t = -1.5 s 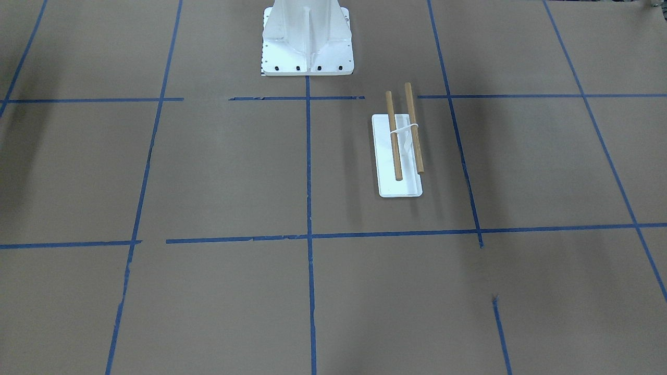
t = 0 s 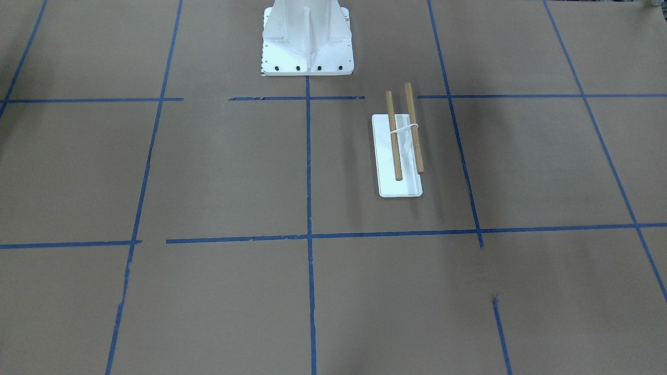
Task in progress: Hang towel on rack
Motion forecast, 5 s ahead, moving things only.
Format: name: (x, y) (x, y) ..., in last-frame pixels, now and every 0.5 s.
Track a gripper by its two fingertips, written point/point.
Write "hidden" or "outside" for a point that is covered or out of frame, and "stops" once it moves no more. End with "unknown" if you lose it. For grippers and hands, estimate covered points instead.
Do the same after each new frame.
purple towel: hidden hidden hidden hidden (79, 181) (116, 169) (188, 144) (234, 126) (258, 113) (282, 99) (289, 96)
robot's left gripper: outside outside outside outside outside (649, 178)/(607, 175) (479, 164)/(449, 162) (404, 144)/(376, 148) (365, 121)/(339, 131) (341, 106)/(317, 118) (332, 102)/(312, 110)
robot's right gripper: outside outside outside outside (0, 181)/outside (100, 143)/(98, 144) (204, 116)/(202, 118) (260, 74)/(258, 76) (294, 66)/(292, 68) stops

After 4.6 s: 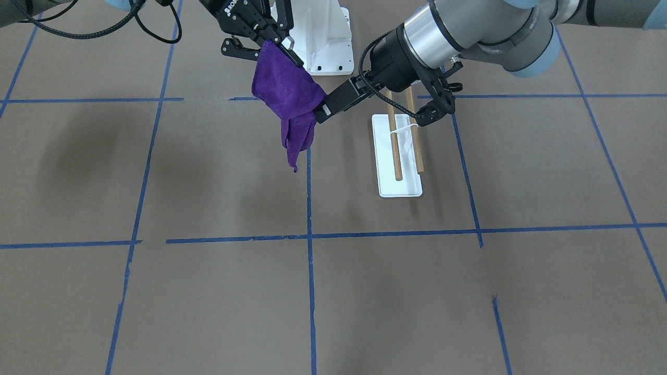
purple towel: (289, 96) (290, 96) (291, 100) (292, 105) (298, 109) (311, 110) (323, 111) (321, 117) (318, 122) (349, 127) (386, 131)
robot's left gripper: (338, 105)/(315, 116) (328, 102)/(313, 108) (320, 96)/(320, 96) (324, 95)/(324, 95) (332, 95)/(332, 95) (341, 84)/(341, 84) (336, 65)/(336, 65) (312, 75)/(312, 75) (330, 87)/(330, 87) (379, 78)/(379, 78) (439, 98)/(438, 99)
robot's right gripper: (296, 65)/(294, 67) (296, 65)/(294, 68) (295, 66)/(293, 69) (300, 53)/(284, 72) (298, 31)/(260, 76) (255, 51)/(215, 93) (188, 90)/(144, 121) (96, 132)/(40, 147) (39, 139)/outside outside outside

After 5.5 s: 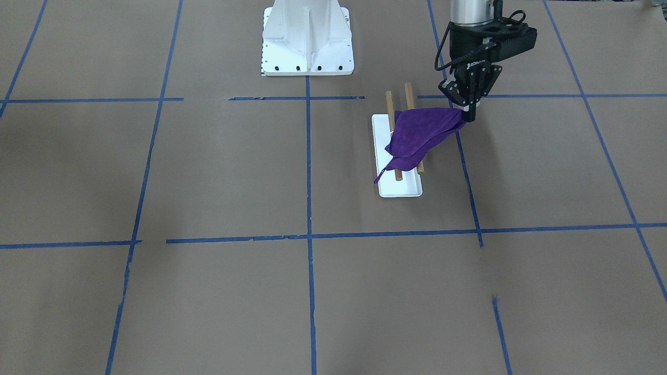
robot's left gripper: (467, 120)/(466, 120) (462, 138)/(461, 139) (464, 142)/(461, 144) (479, 138)/(450, 148) (513, 141)/(471, 152) (589, 153)/(538, 157) outside/(643, 159) outside outside outside outside

